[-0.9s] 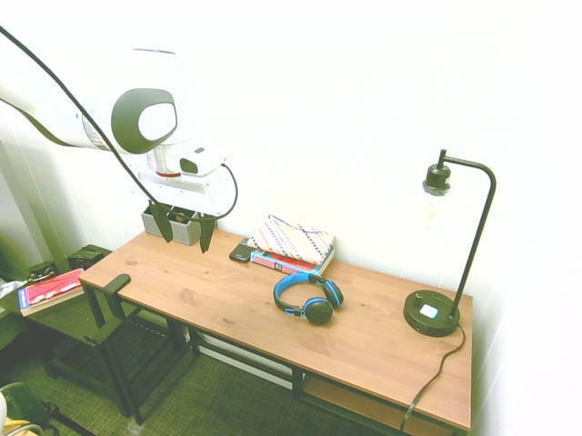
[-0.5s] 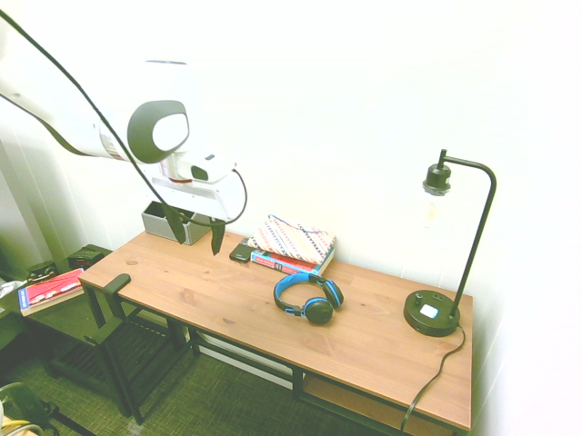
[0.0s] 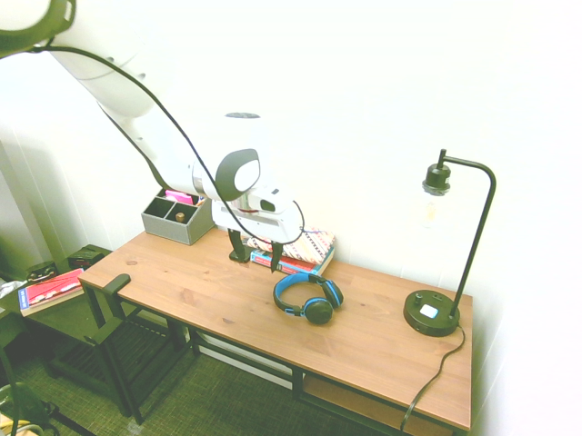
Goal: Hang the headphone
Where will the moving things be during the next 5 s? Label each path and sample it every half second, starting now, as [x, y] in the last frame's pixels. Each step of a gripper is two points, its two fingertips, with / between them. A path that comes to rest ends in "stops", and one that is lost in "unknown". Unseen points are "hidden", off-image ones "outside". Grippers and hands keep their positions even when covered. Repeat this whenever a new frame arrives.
black and blue headphones: [309, 297] [309, 297] [309, 297] [309, 297] [313, 295] [307, 275] [195, 258] [84, 301] [73, 334] [94, 335] [105, 336]
gripper: [271, 268]/[243, 258] [289, 288]/[262, 278] [296, 291]/[271, 282] [291, 290]/[276, 284] [285, 288]/[281, 287] [281, 271]/[280, 271] [177, 241]/[176, 241] [45, 287]/[44, 286] [44, 319]/[43, 318] [71, 321]/[70, 321] [81, 322]/[80, 321]

